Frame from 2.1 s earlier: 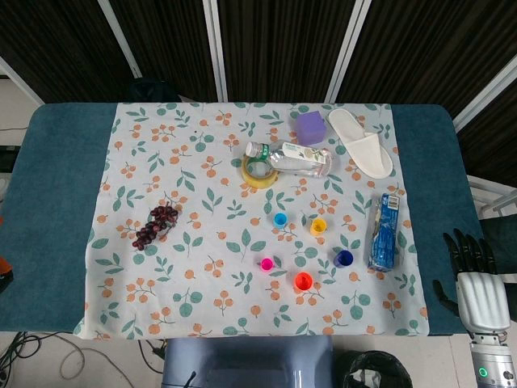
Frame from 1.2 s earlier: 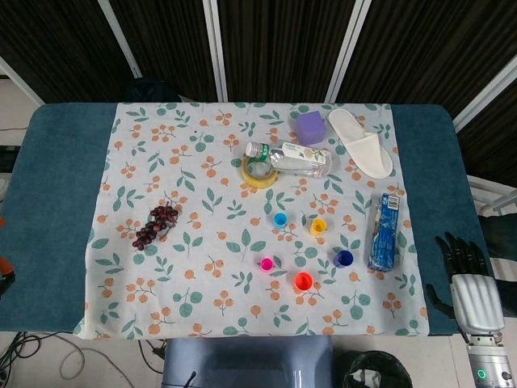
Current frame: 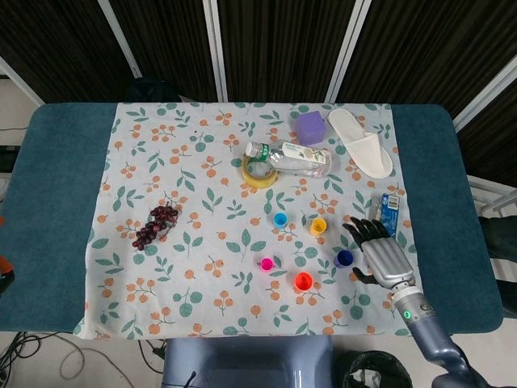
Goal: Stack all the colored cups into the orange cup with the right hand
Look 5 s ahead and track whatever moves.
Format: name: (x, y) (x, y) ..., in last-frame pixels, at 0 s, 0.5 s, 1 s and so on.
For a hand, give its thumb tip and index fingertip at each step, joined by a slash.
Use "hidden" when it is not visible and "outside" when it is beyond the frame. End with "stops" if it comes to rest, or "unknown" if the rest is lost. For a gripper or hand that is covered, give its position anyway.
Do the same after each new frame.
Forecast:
dark blue cup: (343, 259) (343, 259) (343, 259) (343, 257) (341, 256) (325, 271) (311, 280) (307, 283) stops
right robot hand: (355, 269)/(344, 225) (345, 273)/(335, 240) (345, 270)/(338, 245) (345, 266)/(339, 245) (343, 265)/(338, 247) (329, 280)/(322, 261) (315, 290)/(308, 270) (311, 292)/(303, 273) (308, 292)/(299, 273) (313, 283)/(302, 257) (325, 261)/(313, 217)

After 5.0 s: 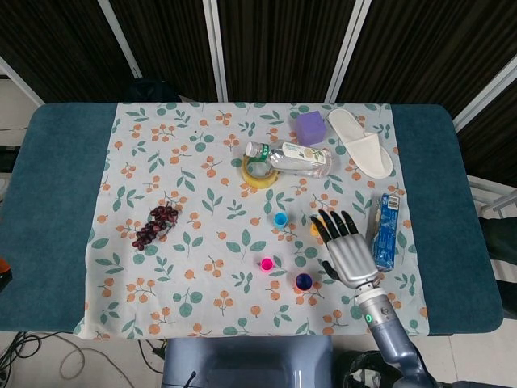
yellow cup: (318, 227) (318, 227) (318, 227) (318, 227) (317, 227) (315, 230) (319, 261) (315, 280) (306, 284) stops
right robot hand: (325, 263)/(313, 218) (328, 231)/(319, 197) (326, 235)/(319, 209) (324, 234)/(318, 213) (321, 234)/(317, 218) (319, 237)/(315, 220) (325, 269)/(318, 251) (322, 289)/(315, 270) (312, 292)/(306, 273) (311, 289)/(303, 264) (314, 283)/(300, 241)

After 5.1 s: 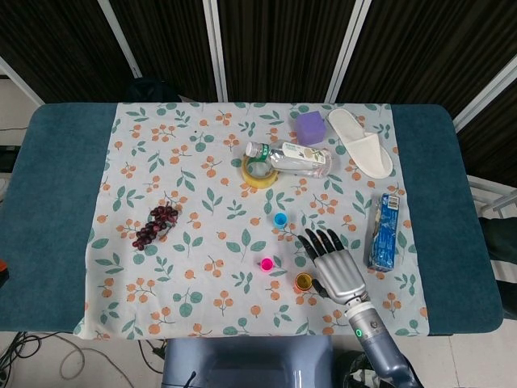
light blue cup: (279, 221) (279, 221) (279, 221) (279, 221) (280, 220) (281, 225) (282, 232) (319, 268) (321, 281) (309, 282) (305, 280)
right robot hand: (314, 281)/(300, 237) (301, 238)/(292, 201) (284, 231)/(276, 204) (281, 229)/(276, 208) (281, 227)/(277, 211) (283, 233)/(278, 217) (284, 240)/(279, 223) (322, 278)/(314, 259) (324, 291)/(317, 272) (312, 292)/(305, 274) (308, 289)/(301, 272)

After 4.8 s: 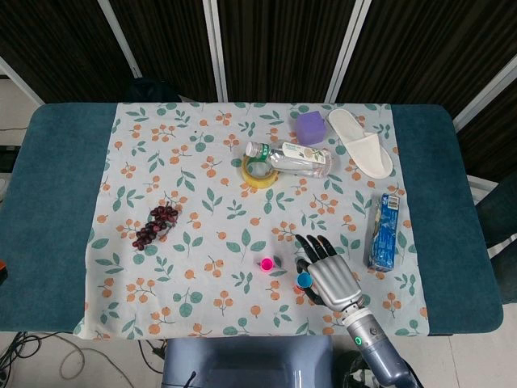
pink cup: (267, 265) (267, 265) (267, 265) (267, 265) (267, 265) (267, 265) (267, 265) (267, 265) (266, 267) (268, 267) (289, 270)
right robot hand: (307, 289)/(300, 272) (309, 289)/(302, 272) (309, 289)/(295, 251) (300, 273)/(284, 234) (280, 268)/(267, 240) (276, 272)/(265, 249) (275, 273)/(264, 252) (273, 273)/(265, 255) (271, 274)/(265, 258) (272, 274)/(266, 259) (294, 277)/(288, 261)

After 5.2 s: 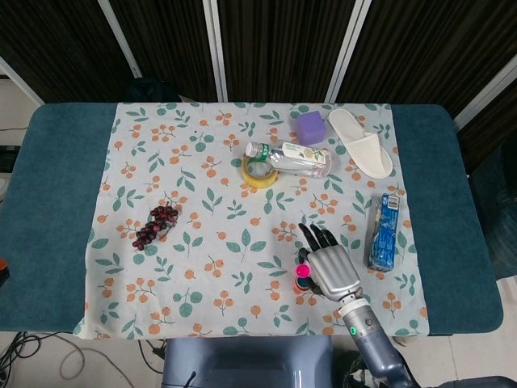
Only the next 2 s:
pink cup: (302, 272) (310, 280) (306, 281) stops
right robot hand: (309, 280)/(301, 263) (316, 288)/(310, 271) (312, 289)/(306, 272) (319, 291)/(304, 243) (376, 284)/(381, 234)

